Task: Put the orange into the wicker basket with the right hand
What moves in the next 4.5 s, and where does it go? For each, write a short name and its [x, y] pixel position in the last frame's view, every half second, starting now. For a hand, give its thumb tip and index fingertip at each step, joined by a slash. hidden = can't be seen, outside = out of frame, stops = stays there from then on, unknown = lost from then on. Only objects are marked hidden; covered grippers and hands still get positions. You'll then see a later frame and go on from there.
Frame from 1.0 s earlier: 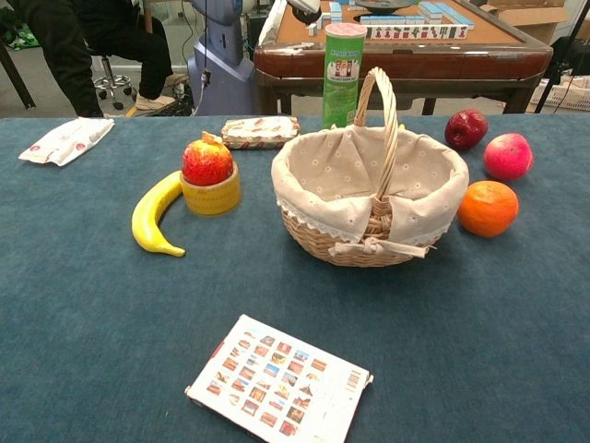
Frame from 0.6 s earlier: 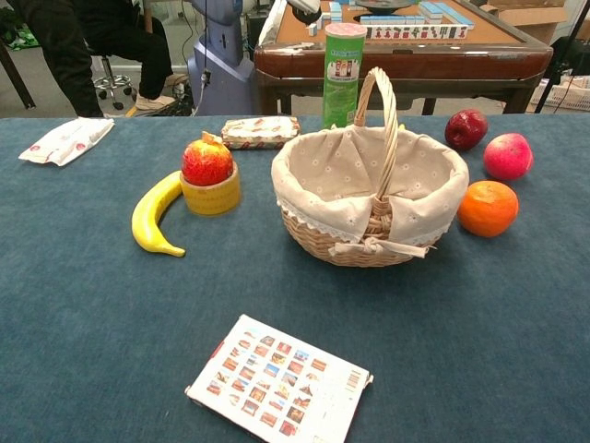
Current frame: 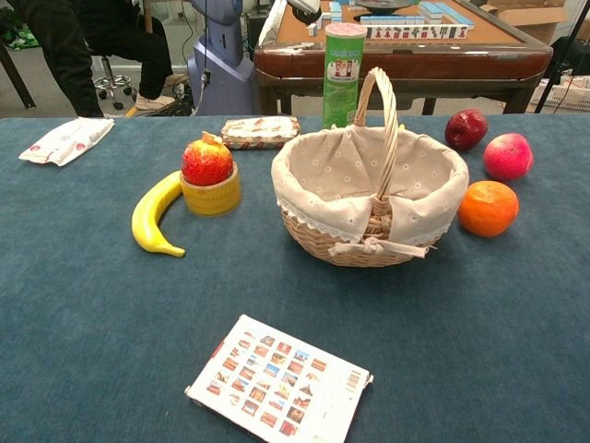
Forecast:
orange: [488, 209] [488, 209] [488, 209] [487, 209] [502, 165] [493, 114] [424, 133] [350, 194] [324, 201] [324, 199]
right robot hand: outside [585, 214]/[524, 118] [527, 223]/[475, 144] [500, 227]/[472, 171] [504, 187]/[478, 138] [497, 138]/[461, 85] [452, 143]/[408, 75] [490, 131]/[441, 32] outside outside

